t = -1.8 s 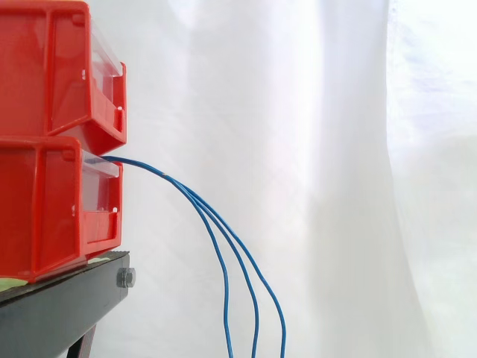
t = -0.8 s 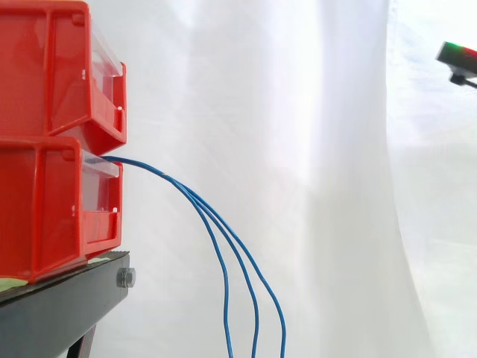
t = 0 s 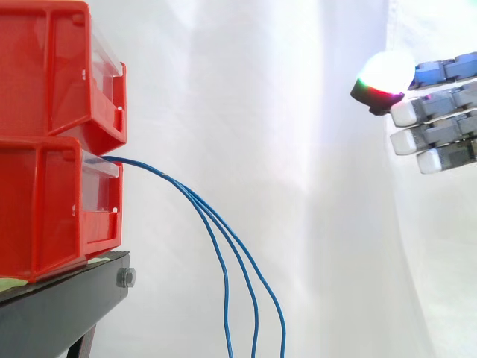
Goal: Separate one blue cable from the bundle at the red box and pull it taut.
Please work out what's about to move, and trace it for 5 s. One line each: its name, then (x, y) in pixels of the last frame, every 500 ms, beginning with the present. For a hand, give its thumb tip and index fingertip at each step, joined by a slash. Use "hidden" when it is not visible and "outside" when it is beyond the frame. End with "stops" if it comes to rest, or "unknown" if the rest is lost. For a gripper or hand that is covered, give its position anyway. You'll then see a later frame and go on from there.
five-fingered robot hand: (476, 0)/(370, 69) (454, 24)/(361, 93) (433, 47)/(350, 115) (416, 69)/(338, 132) (399, 86)/(325, 145) (375, 95)/(304, 146) (333, 128)/(263, 176) (297, 161)/(225, 206) (283, 188)/(202, 236) (268, 216)/(179, 267) (267, 201)/(172, 253)

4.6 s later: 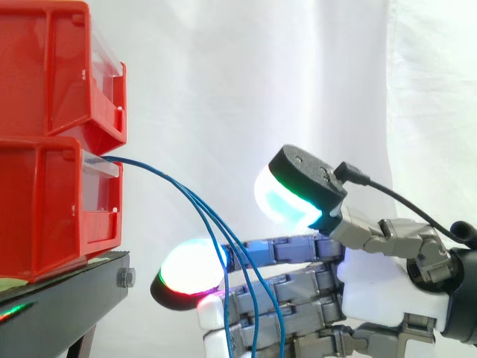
five-fingered robot hand: (266, 207)/(174, 257) (268, 200)/(171, 252) (269, 194)/(169, 245) (268, 190)/(170, 237) (263, 179)/(169, 223) (253, 160)/(164, 202) (247, 149)/(161, 190) (247, 151)/(157, 194) (250, 169)/(159, 210) (248, 173)/(161, 211) (246, 176)/(163, 210)

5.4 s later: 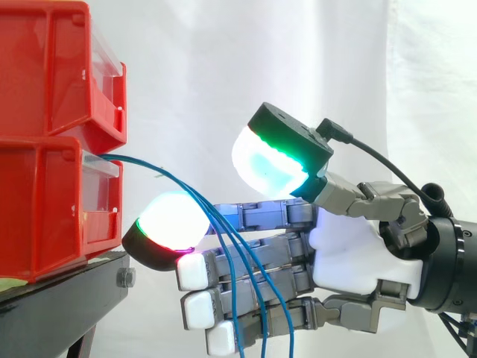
blue cable with small tag: (222, 223) (234, 213) (229, 218) (221, 225) (219, 226) (219, 226) (220, 225) (228, 219) (236, 210) stops
blue cable: (230, 226) (244, 216) (237, 222) (228, 228) (225, 229) (225, 228) (226, 227) (236, 222) (245, 212) stops
blue cable: (214, 225) (227, 220) (220, 222) (217, 225) (216, 226) (216, 225) (216, 225) (218, 222) (227, 214) stops
five-fingered robot hand: (242, 175)/(162, 204) (236, 166)/(165, 188) (233, 169)/(162, 192) (229, 207)/(163, 228) (225, 205)/(161, 225) (221, 190)/(158, 210) (217, 178)/(156, 196) (215, 173)/(160, 183) (210, 175)/(162, 174) (214, 174)/(163, 172) (218, 172)/(164, 170)

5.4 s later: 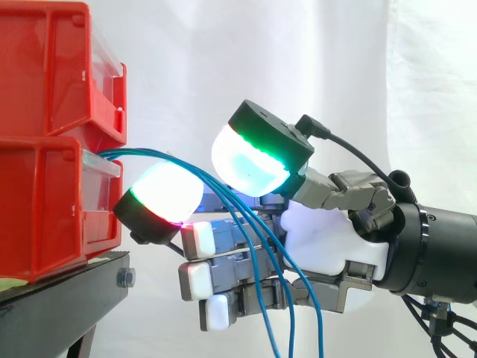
blue cable with small tag: (238, 207) (231, 192) (240, 190) (239, 197) (237, 210) (236, 218) (238, 212) (246, 195) (257, 179) (260, 183) (267, 185)
blue cable: (247, 207) (236, 193) (248, 194) (244, 201) (241, 216) (240, 225) (240, 219) (245, 207) (262, 188) (251, 196) (256, 203)
blue cable: (230, 210) (230, 196) (244, 197) (240, 201) (235, 211) (231, 218) (229, 217) (226, 218) stops
five-fingered robot hand: (221, 171)/(165, 169) (221, 165)/(197, 147) (222, 158)/(193, 148) (214, 164)/(192, 158) (227, 194)/(200, 182) (232, 209)/(205, 197) (223, 194)/(204, 186) (231, 188)/(211, 169) (225, 152)/(214, 150) (236, 169)/(216, 156) (245, 180)/(216, 160)

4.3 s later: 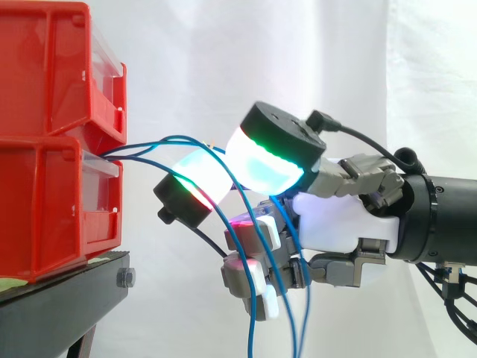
blue cable with small tag: (258, 182) (265, 186) (269, 184) (267, 180) (275, 168) (280, 159) (265, 164) (262, 184) (255, 202) (248, 221) (260, 219)
blue cable: (241, 192) (263, 202) (248, 205) (258, 204) (259, 193) (265, 175) (271, 175) (260, 198) (250, 217) (235, 231) (241, 226)
five-fingered robot hand: (232, 170)/(215, 154) (244, 170)/(216, 160) (246, 189)/(216, 160) (236, 149)/(212, 157) (246, 144)/(206, 145) (233, 112)/(199, 132) (224, 123)/(203, 131) (218, 146)/(211, 154) (221, 171)/(214, 176) (237, 206)/(227, 208) (254, 210)/(244, 210)

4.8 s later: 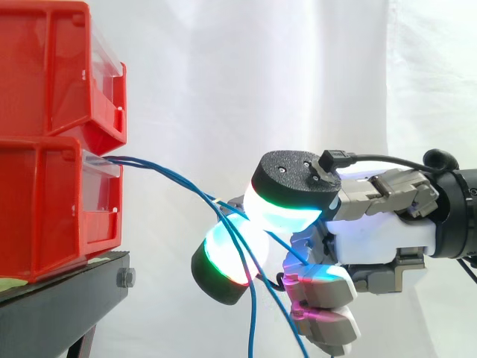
blue cable with small tag: (256, 226) (266, 204) (276, 181) (285, 167) (279, 158) (267, 150) (270, 154) (282, 165) (308, 174) (314, 183) (323, 177)
blue cable: (236, 231) (251, 215) (267, 199) (275, 186) (283, 168) (292, 152) (297, 159) (303, 176) (323, 182) (323, 188) (318, 177)
five-fingered robot hand: (256, 220)/(245, 219) (252, 189)/(242, 192) (249, 159)/(239, 165) (244, 137)/(237, 147) (240, 127)/(234, 134) (239, 123)/(233, 126) (257, 137)/(251, 140) (288, 160)/(280, 166) (321, 172)/(312, 176) (329, 182)/(320, 185) (340, 177)/(332, 180)

